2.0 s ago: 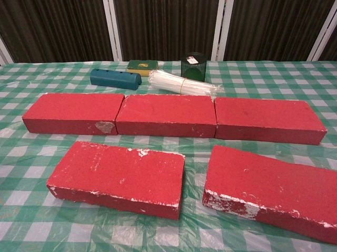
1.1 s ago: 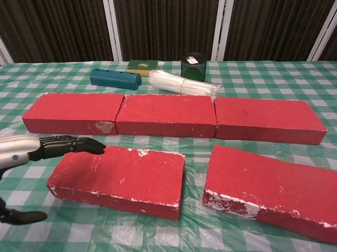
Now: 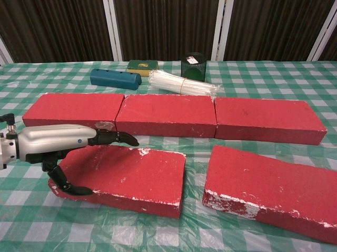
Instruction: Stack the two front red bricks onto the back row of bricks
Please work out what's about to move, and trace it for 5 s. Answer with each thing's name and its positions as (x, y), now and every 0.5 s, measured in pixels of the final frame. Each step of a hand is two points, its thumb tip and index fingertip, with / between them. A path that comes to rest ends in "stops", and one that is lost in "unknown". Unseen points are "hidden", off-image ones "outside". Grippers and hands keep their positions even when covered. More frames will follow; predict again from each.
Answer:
red brick with small chips: (120, 177) (122, 175) (120, 174) (115, 164) (110, 128) (119, 93) (131, 90) (133, 94) (130, 98) (127, 99) (126, 98)
left robot hand: (93, 192)/(138, 145) (95, 189)/(138, 145) (92, 188)/(135, 144) (87, 179)/(130, 132) (85, 143)/(124, 96) (101, 106)/(131, 64) (116, 101)/(140, 63) (118, 106)/(142, 68) (115, 109)/(139, 73) (113, 110)/(137, 75) (112, 109)/(136, 74)

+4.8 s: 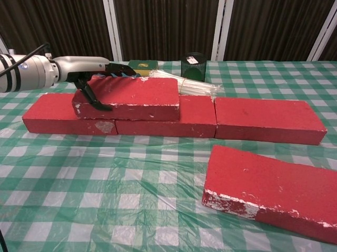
red brick with large white worn patch: (280, 191) (280, 191) (280, 191) (280, 191) (280, 191) (280, 191) (283, 189) (282, 119) (252, 77) (250, 84) (248, 92)
left robot hand: (113, 109)/(136, 74) (111, 109)/(135, 74) (110, 110)/(134, 73) (63, 107)/(91, 52) (0, 157)/(2, 98) (0, 157)/(1, 98) (0, 157)/(1, 98) outside (0, 171)/(6, 110) (0, 172)/(9, 112) (0, 173)/(9, 112)
right robot hand: outside outside outside outside (312, 226)/(281, 142) (285, 221)/(265, 149) (283, 214)/(265, 145) (290, 143)/(273, 74) (253, 93)/(232, 38) (250, 96)/(234, 51) (248, 101)/(232, 62)

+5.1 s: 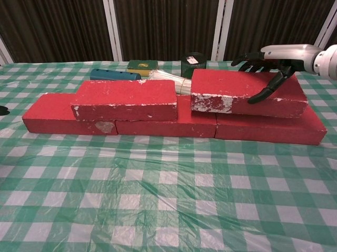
red brick with large white worn patch: (247, 93) (245, 98) (240, 99) (236, 99) (236, 103) (234, 100) (233, 103) stops
right robot hand: (248, 102)/(231, 65) (246, 107)/(226, 68) (242, 108)/(221, 69) (238, 108)/(218, 69) (238, 113)/(217, 74) (236, 110)/(217, 70) (235, 112)/(217, 74) (234, 113)/(216, 74) (255, 97)/(237, 53) (302, 116)/(280, 70) (309, 127)/(283, 82)

